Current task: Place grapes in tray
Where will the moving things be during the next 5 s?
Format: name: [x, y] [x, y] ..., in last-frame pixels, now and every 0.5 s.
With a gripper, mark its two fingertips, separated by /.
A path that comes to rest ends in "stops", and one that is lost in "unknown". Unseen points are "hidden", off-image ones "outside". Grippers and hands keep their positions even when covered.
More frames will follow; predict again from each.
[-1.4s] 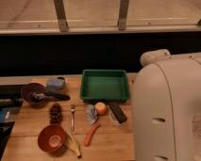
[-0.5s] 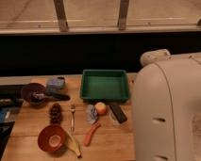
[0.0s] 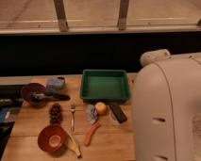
robot's right gripper: [137, 91]/[156, 92] [137, 91]/[156, 92] [132, 92]/[151, 92] [111, 94]/[129, 91] [85, 101]/[102, 95] [81, 104]/[97, 97] [75, 106]/[90, 98] [62, 110]/[76, 100] [53, 116]/[65, 104] [50, 118]/[62, 106] [47, 121]/[59, 109]

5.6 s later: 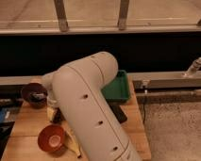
bunch of dark red grapes: [56, 114] [54, 114] [49, 112] [50, 106] [59, 93] [68, 81] [85, 81] [86, 81] [90, 78] [94, 76] [98, 75]
robot's right gripper: [53, 120]/[60, 113] [56, 118]/[57, 117] [52, 115]/[53, 115] [46, 107]/[47, 106] [51, 91]/[52, 90] [70, 81]/[71, 80] [89, 81]/[90, 81] [88, 81]/[89, 81] [94, 76]/[95, 75] [102, 68]/[103, 68] [102, 73]/[103, 73]

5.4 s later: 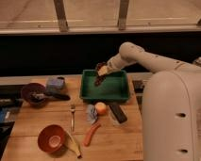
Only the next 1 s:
bunch of dark red grapes: [101, 74] [101, 74] [100, 83]
robot's right gripper: [101, 74]/[104, 73] [97, 75]/[108, 72] [95, 76]/[110, 71]

